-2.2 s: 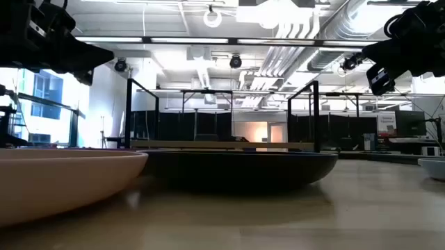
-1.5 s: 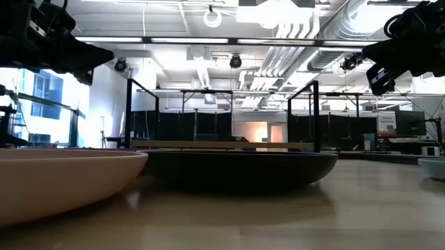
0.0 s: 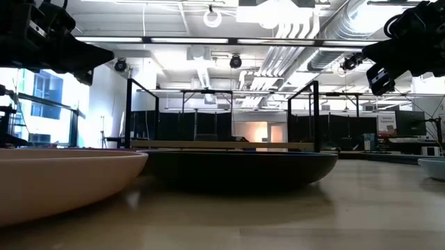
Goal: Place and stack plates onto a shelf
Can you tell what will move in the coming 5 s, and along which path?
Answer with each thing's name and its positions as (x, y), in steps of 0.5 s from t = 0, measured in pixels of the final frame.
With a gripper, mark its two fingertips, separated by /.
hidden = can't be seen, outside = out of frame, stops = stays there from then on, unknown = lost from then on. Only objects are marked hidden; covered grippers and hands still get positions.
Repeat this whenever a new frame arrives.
pale green plate: (438, 169) (438, 169) (438, 169) (438, 169) (438, 169) (438, 169) (438, 169) (438, 169) (438, 169) (438, 165) (439, 155)
robot's right gripper: (365, 53)/(365, 53) (365, 53)/(365, 53) (365, 53)/(365, 53) (362, 5)/(362, 5) outside outside outside outside outside outside outside

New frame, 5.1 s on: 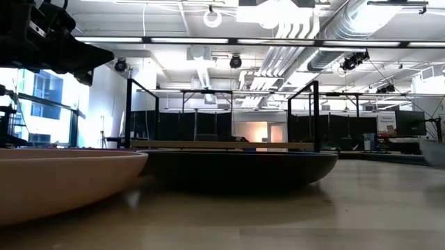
pale green plate: (439, 153) (435, 169) (435, 169) (432, 168) (431, 168) (430, 168) (413, 144) (339, 94) (239, 69) (256, 122) (270, 132)
robot's right gripper: outside outside outside outside outside outside outside (360, 41)/(360, 41) (247, 52)/(247, 52) (262, 124)/(262, 124) (265, 127)/(265, 127)

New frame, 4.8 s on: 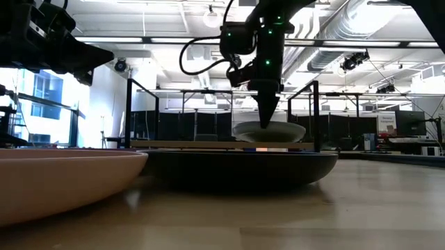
robot's left gripper: (114, 58)/(114, 58) (114, 57)/(114, 57) (114, 58)/(114, 58) (114, 58)/(114, 58) (114, 58)/(114, 58) (115, 50)/(115, 50) (112, 22)/(112, 22) (111, 18)/(111, 18) (118, 9)/(117, 7) outside (20, 83)/(33, 73)
robot's right gripper: (264, 127)/(264, 127) (264, 127)/(264, 127) (255, 121)/(258, 120) (258, 62)/(260, 73) (263, 22)/(263, 40) (266, 4)/(265, 24) outside/(281, 12) outside/(281, 14) (316, 33)/(316, 33) (316, 24)/(316, 24) (317, 30)/(317, 30)

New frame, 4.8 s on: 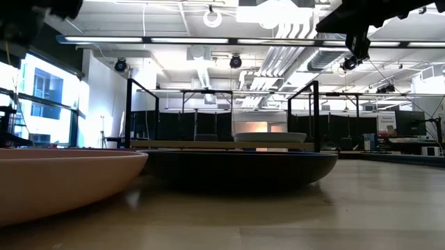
purple plate: (97, 157) (101, 157) (105, 157) (119, 121) (136, 75) (165, 25) (229, 53) (223, 97) (198, 112) (194, 119) (193, 124)
black plate: (236, 170) (239, 170) (241, 170) (245, 170) (249, 171) stops
robot's left gripper: (39, 35)/(45, 18) (15, 127)/(32, 120) (27, 154)/(45, 146) (41, 159)/(58, 151) (58, 146)/(58, 146) (124, 63)/(124, 63) (192, 63)/(192, 63) (195, 95)/(195, 95) (175, 102)/(175, 102) (169, 104)/(169, 104) (172, 113)/(173, 113)
robot's right gripper: (317, 29)/(317, 29) (319, 34)/(319, 34) (320, 36)/(320, 36) (320, 37)/(320, 37) (320, 38)/(320, 38) (320, 39)/(320, 39) (320, 40)/(320, 40) (323, 45)/(323, 45) stops

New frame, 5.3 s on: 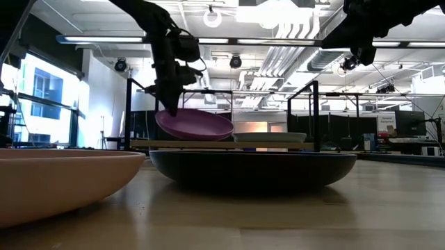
purple plate: (194, 125) (191, 134) (191, 134) (191, 134) (191, 134) (191, 134) (191, 134) (191, 134) (188, 134) stops
robot's left gripper: (172, 113)/(173, 112) (171, 112)/(175, 111) (198, 47)/(199, 46) outside outside outside outside outside outside outside outside
robot's right gripper: (322, 46)/(322, 46) (320, 44)/(320, 44) (308, 16)/(308, 16) (303, 0)/(303, 0) (303, 12)/(303, 12) (337, 84)/(337, 84) (319, 128)/(319, 128) (308, 139)/(308, 139) (298, 139)/(298, 139) (314, 122)/(314, 122) (316, 20)/(316, 20)

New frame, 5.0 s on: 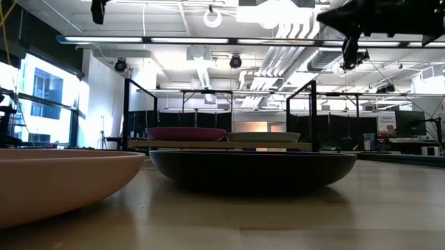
black plate: (252, 171) (252, 171) (252, 171) (252, 171) (252, 171) (251, 171) (240, 170) (230, 172) (220, 175) (210, 178) (210, 178)
peach plate: (48, 185) (48, 185) (48, 185) (48, 185) (48, 185) (48, 185) (45, 185) (34, 182) (22, 179) (10, 176) (10, 176)
robot's right gripper: (316, 20)/(316, 20) outside outside (294, 18)/(294, 18) (310, 95)/(315, 102) (315, 138)/(340, 148) (315, 172)/(334, 177) (274, 99)/(274, 99) (288, 89)/(298, 97) (283, 118)/(316, 135) (284, 155)/(318, 164)

